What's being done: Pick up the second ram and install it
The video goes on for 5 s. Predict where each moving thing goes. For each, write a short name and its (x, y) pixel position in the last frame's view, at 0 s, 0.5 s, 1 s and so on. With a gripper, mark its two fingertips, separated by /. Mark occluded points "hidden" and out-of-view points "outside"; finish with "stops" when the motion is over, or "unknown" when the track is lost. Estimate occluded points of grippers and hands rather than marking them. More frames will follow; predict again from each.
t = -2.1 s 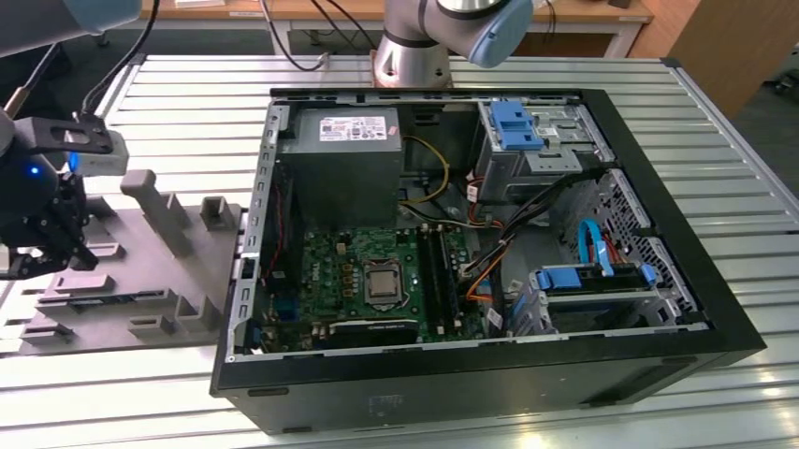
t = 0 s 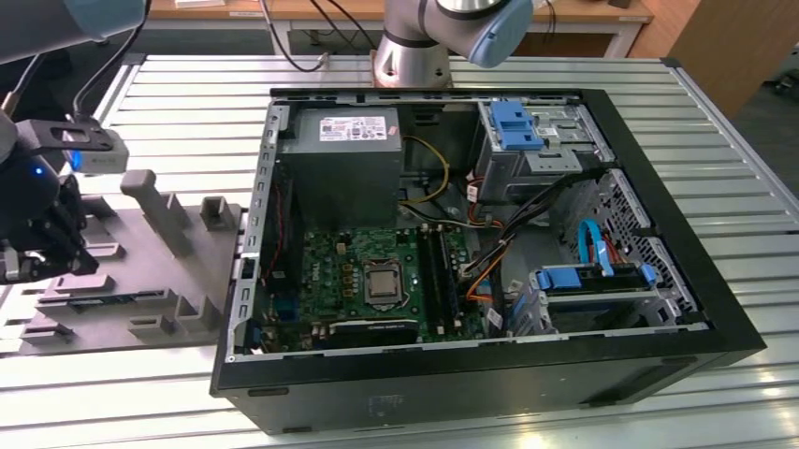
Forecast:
gripper: (95, 287)/(95, 288) (95, 290)/(95, 291) (94, 296)/(94, 296) (93, 301)/(93, 302) (92, 304)/(92, 304) (93, 306)/(93, 307) (95, 309)/(95, 309) (95, 309)/(95, 309) (97, 303)/(93, 315) (99, 296)/(90, 323) (101, 297)/(92, 324)

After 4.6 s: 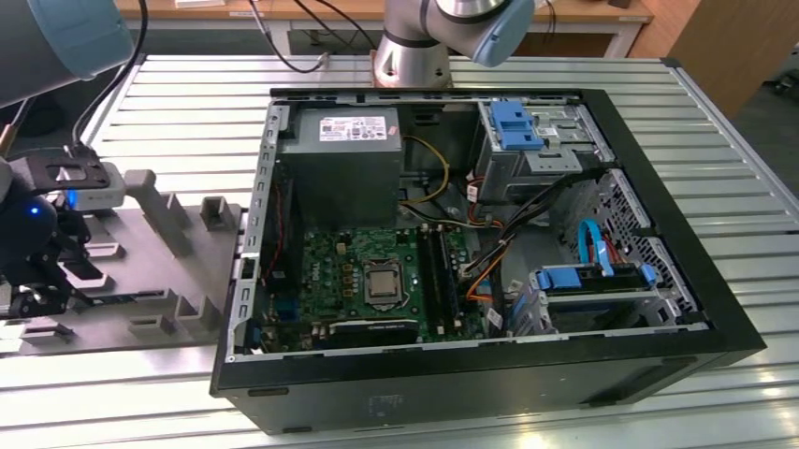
gripper: (99, 296)/(90, 323) (102, 298)/(93, 325) (104, 302)/(95, 328) (105, 304)/(98, 330) (104, 305)/(96, 331) (104, 305)/(96, 331) (103, 308)/(97, 327) (102, 309)/(97, 326) stops

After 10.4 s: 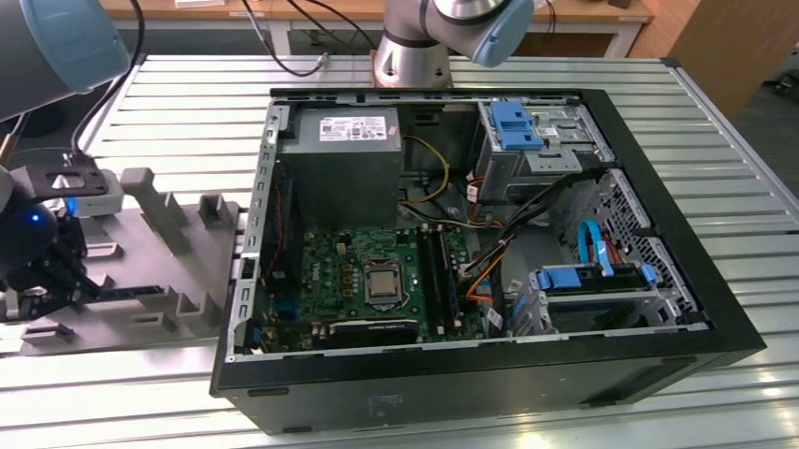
RAM stick: (97, 296) (94, 291) (88, 285) (80, 277) (67, 266) (54, 255) (42, 243) (30, 231) (16, 220) (6, 209) (0, 200)
gripper: (96, 312)/(95, 314) (93, 308)/(92, 311) (85, 302)/(84, 304) (75, 293)/(74, 296) (63, 283)/(62, 285) (50, 271)/(48, 274) (36, 259)/(34, 262) (22, 247)/(20, 250) (9, 235)/(7, 238) outside outside

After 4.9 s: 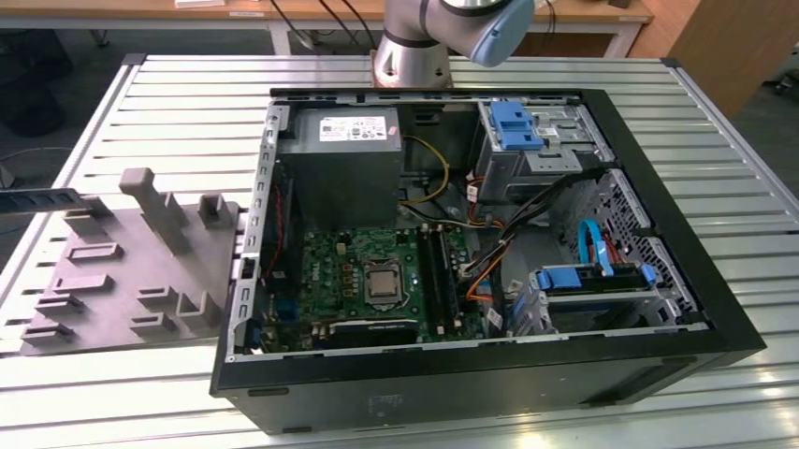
RAM stick: (0, 202) (0, 189) (0, 176) (0, 172) (0, 169) (5, 167) (14, 167) (23, 167) (36, 167) (67, 166) (97, 166)
gripper: outside outside outside outside outside outside outside outside (28, 181)/(26, 184) (59, 180)/(57, 183) (89, 179)/(88, 183)

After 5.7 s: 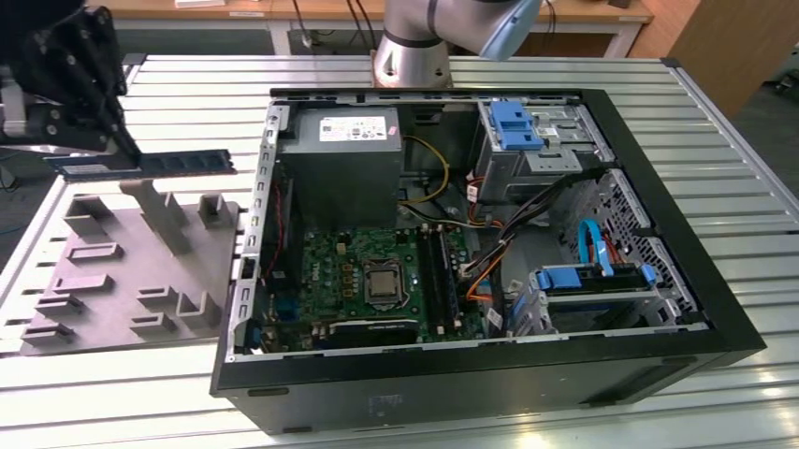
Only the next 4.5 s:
RAM stick: (140, 165) (170, 164) (200, 164) (230, 163) (259, 163) (287, 162) (315, 162) (342, 161) (364, 161) (382, 161)
gripper: (132, 178)/(131, 181) (161, 178)/(160, 181) (191, 177)/(190, 180) (220, 176)/(219, 179) (248, 176)/(248, 179) (277, 175)/(277, 178) (306, 174)/(305, 178) (332, 174)/(332, 177) (358, 173)/(358, 176) (376, 173)/(377, 176)

